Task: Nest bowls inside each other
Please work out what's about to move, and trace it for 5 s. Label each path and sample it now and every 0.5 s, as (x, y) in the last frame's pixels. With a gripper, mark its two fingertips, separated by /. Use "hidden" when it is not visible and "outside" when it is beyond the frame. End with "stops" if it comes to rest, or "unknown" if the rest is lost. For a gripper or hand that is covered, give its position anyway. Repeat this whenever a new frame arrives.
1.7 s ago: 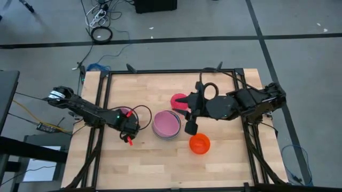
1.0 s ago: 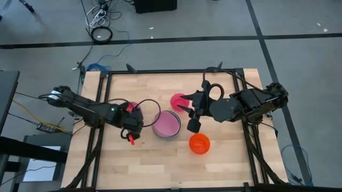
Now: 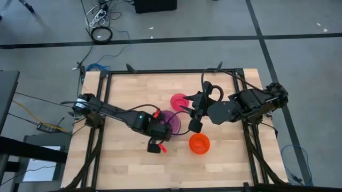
orange bowl: (199, 144) (199, 144) (199, 144) (199, 144) (198, 142) (195, 137) (192, 133) (177, 124) (167, 120) (165, 122) (164, 123)
robot's left gripper: (162, 135)/(162, 135) (163, 127)/(163, 132) (163, 119)/(163, 127) (152, 102)/(154, 111) (123, 85)/(124, 95) (107, 80)/(106, 90) (101, 82)/(100, 90) (115, 95)/(115, 103) (120, 100)/(120, 107) (121, 98)/(121, 106) (129, 109)/(129, 116)
robot's right gripper: (180, 106)/(183, 99) (184, 106)/(186, 98) (198, 122)/(201, 116) (197, 151)/(200, 146) (195, 156)/(198, 152) (195, 157)/(197, 153) (186, 143)/(186, 143) (169, 129)/(169, 129) (162, 129)/(162, 129) (162, 124)/(163, 118) (176, 108)/(178, 102)

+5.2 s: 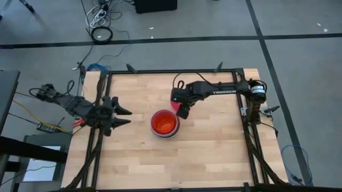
pinkish-red bowl: (180, 102) (180, 102) hidden hidden hidden (167, 111) (167, 114) (166, 117) (166, 120) stops
robot's left gripper: (132, 113)/(131, 121) (131, 116)/(129, 124) (131, 116)/(129, 124) (131, 116)/(129, 124) (131, 116)/(129, 124) (131, 115)/(130, 123) (131, 115)/(130, 123) (131, 115)/(130, 123) (131, 115)/(130, 123) (131, 114)/(130, 123) (115, 98)/(113, 106)
robot's right gripper: (183, 108)/(185, 103) (186, 113)/(188, 107) (183, 114)/(183, 108) (185, 116)/(185, 112) (183, 107)/(183, 107) (167, 122)/(167, 122) (171, 129)/(171, 129) (166, 133)/(166, 132) (167, 134)/(167, 130) (165, 127)/(165, 122) (177, 108)/(178, 100)

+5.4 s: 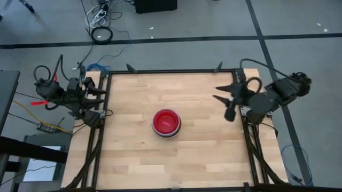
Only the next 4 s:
robot's left gripper: (108, 93)/(105, 101) (108, 91)/(107, 100) (114, 94)/(114, 103) (127, 103)/(127, 112) (132, 106)/(133, 114) (133, 106)/(135, 112) (136, 125)/(135, 131) stops
robot's right gripper: (212, 96)/(214, 89) (216, 98)/(219, 94) (212, 104)/(214, 99) (210, 102)/(213, 98) (212, 96)/(214, 92) stops

